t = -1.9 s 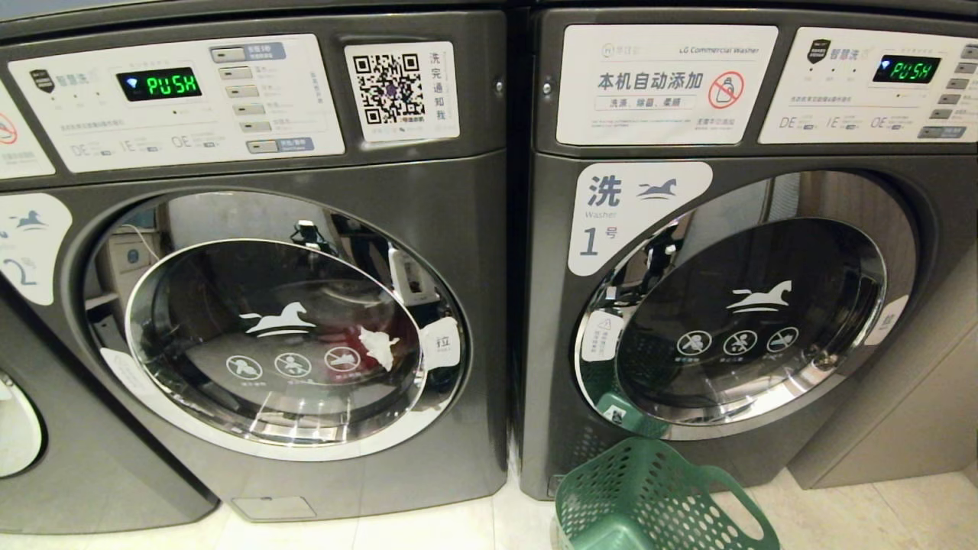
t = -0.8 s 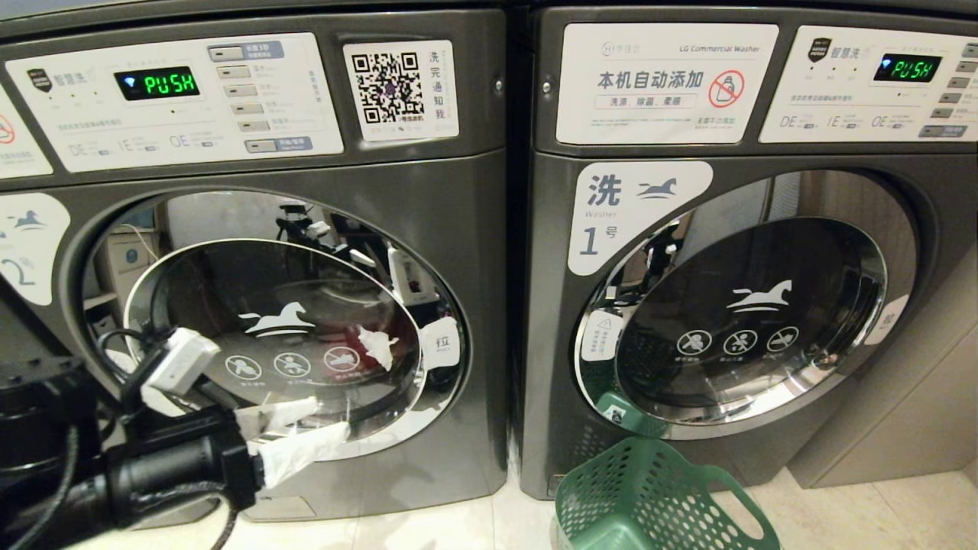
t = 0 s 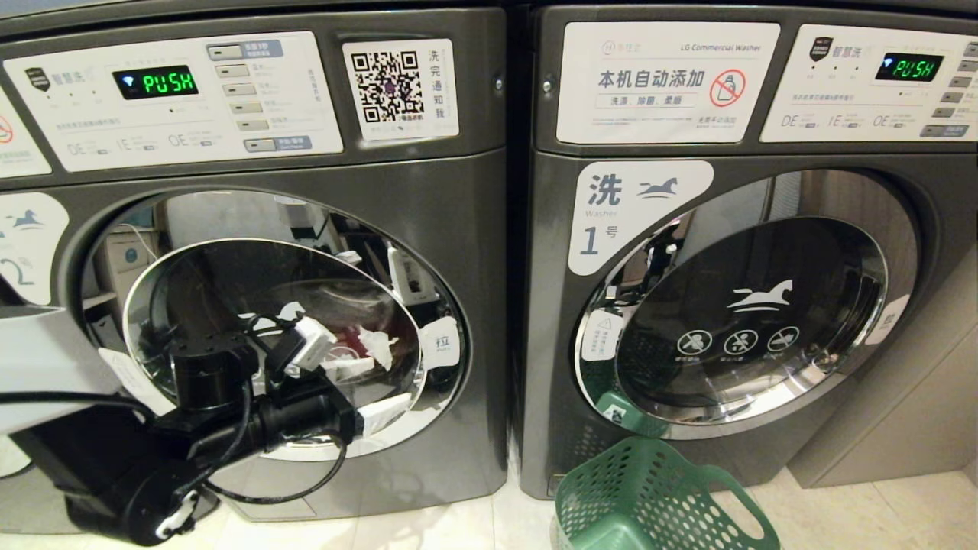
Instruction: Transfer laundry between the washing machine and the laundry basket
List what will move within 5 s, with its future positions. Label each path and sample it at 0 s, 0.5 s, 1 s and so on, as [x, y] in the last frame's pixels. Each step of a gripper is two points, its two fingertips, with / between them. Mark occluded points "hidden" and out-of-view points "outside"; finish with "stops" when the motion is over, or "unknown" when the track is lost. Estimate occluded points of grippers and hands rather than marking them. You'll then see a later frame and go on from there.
left gripper: [394, 394]/[413, 399] [424, 384]/[444, 387] [432, 382]/[452, 384] [444, 378]/[465, 377] [454, 376]/[475, 373] [457, 377]/[477, 374] [446, 370]/[473, 382] [435, 362]/[469, 390] [426, 358]/[466, 400] [370, 344]/[407, 387] [277, 315]/[308, 356]

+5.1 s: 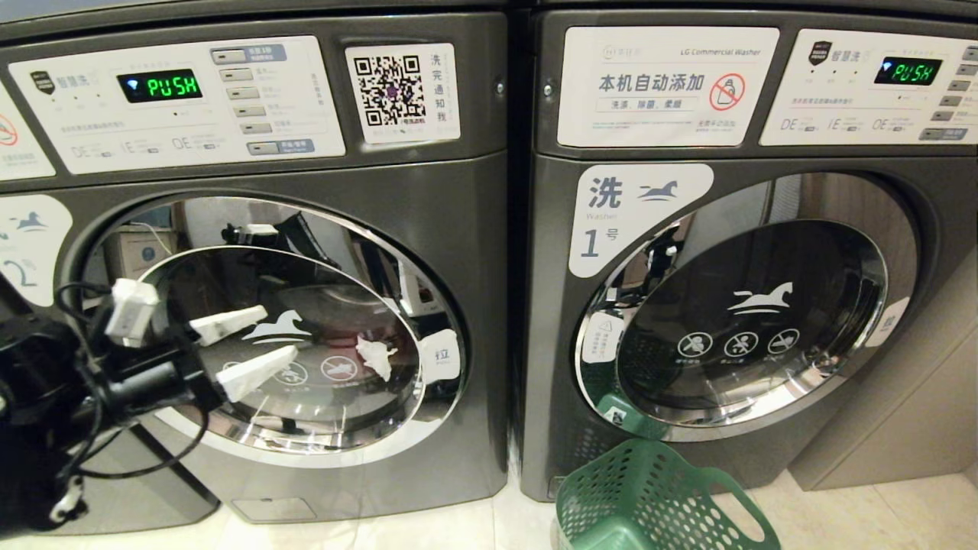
round glass washing machine door: [272, 330] [272, 330] [272, 330] [272, 330] [272, 330] [272, 330] [272, 330] [272, 330] [265, 339] [267, 337] [258, 354]
left gripper: [264, 312]/[295, 351] [68, 267]/[89, 292] [156, 327]/[174, 369] [339, 404]/[355, 470] [384, 381]/[401, 438] [414, 365]/[438, 413] [424, 361]/[452, 407] [426, 359]/[457, 405] [416, 373]/[452, 423] [324, 341]/[358, 385] outside

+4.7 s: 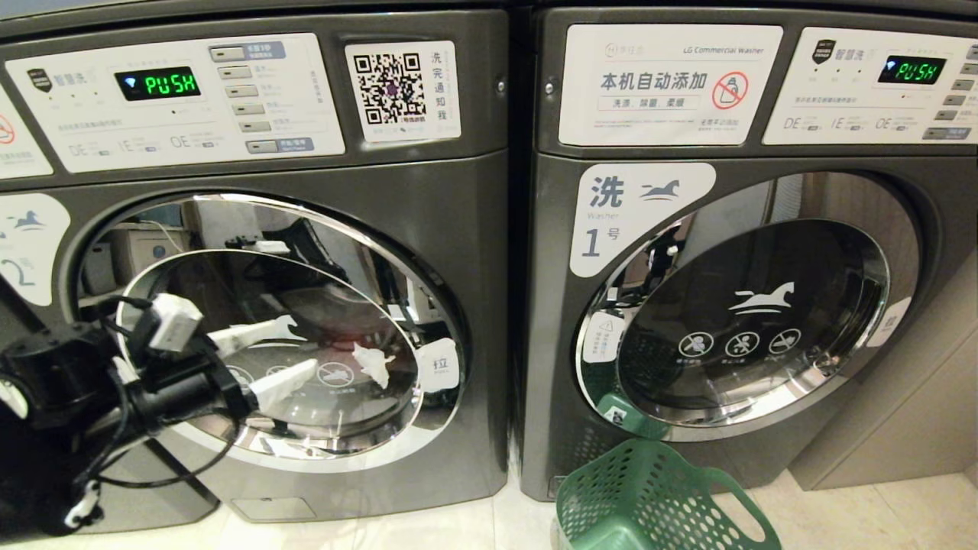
round glass washing machine door: [269, 335] [253, 364] [237, 393] [121, 467] [107, 477] [141, 448] [175, 419] [198, 400] [186, 403] [141, 411] [95, 420]
left gripper: [284, 324]/[316, 365] outside outside outside outside outside outside outside [97, 240]/[107, 255] [58, 206]/[68, 222] [19, 171]/[29, 189]

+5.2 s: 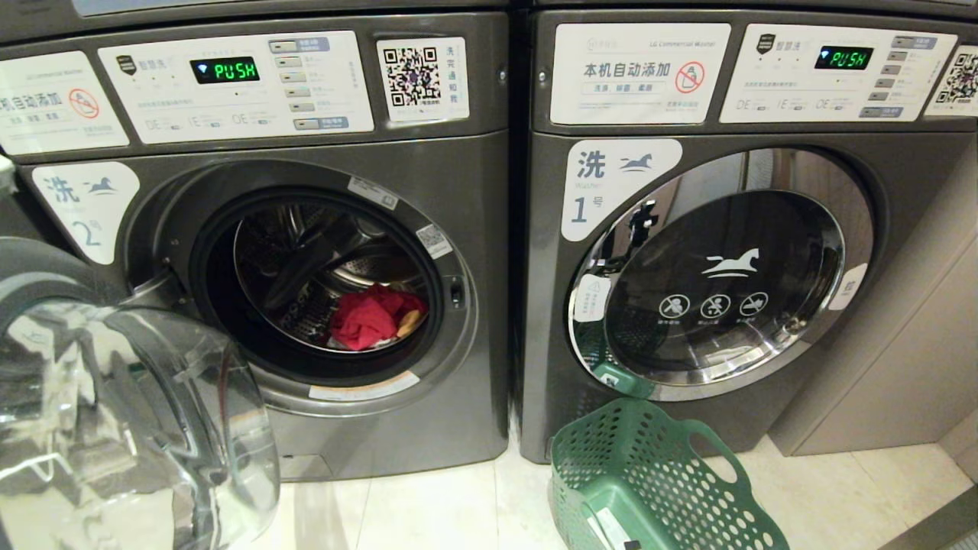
round glass washing machine door: [76, 423] [55, 418] [33, 413] [18, 405] [18, 398] [19, 400] [20, 400] [21, 400] [37, 394] [73, 397] [116, 397]

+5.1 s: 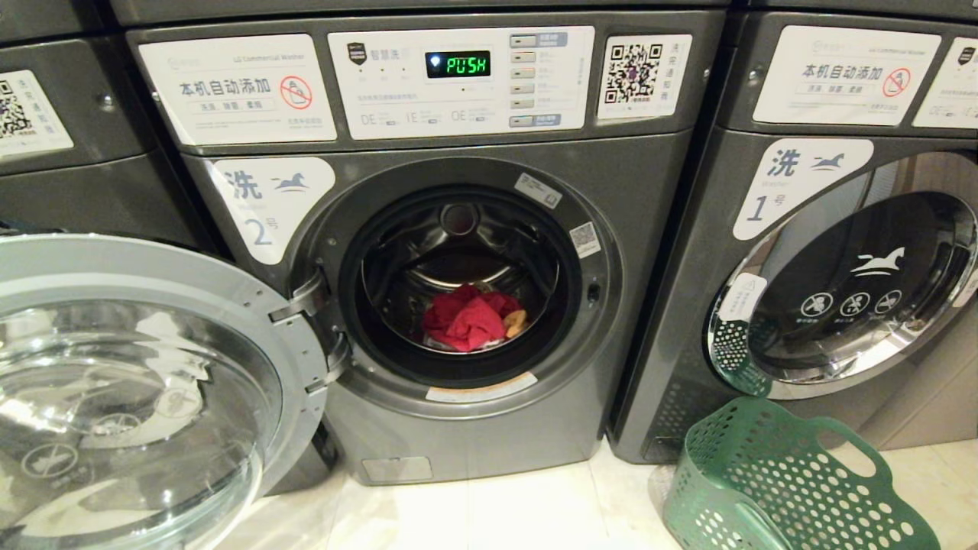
round glass washing machine door: [122, 397] [114, 415] [107, 433] [102, 443] [102, 443] [148, 414] [201, 382] [203, 378] [195, 394] [186, 401] [165, 395]

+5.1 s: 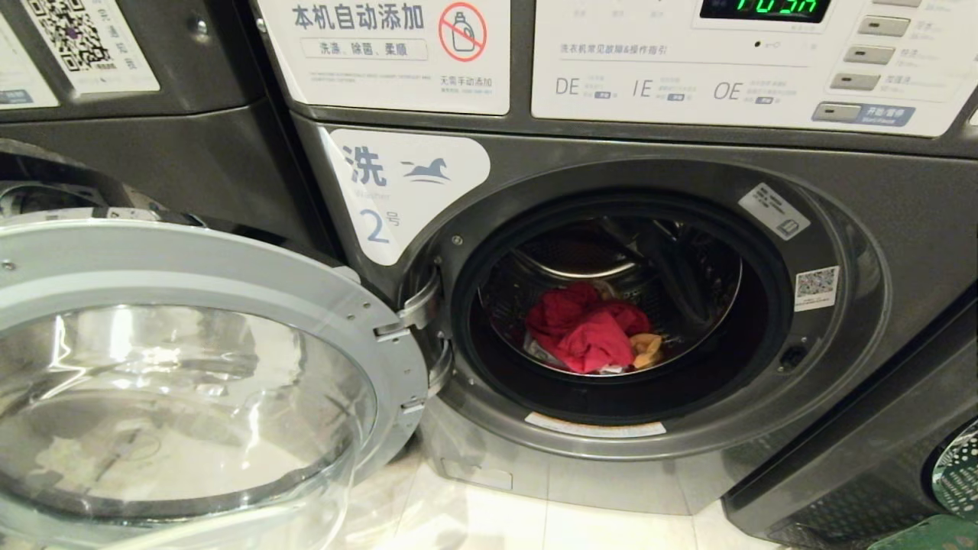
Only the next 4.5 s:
right gripper: outside outside outside [796, 449]/[799, 432] [687, 537]/[693, 522] [588, 495]/[593, 483] [586, 428]/[597, 417] [575, 374]/[589, 365] [556, 343]/[576, 334] [547, 330]/[575, 316]

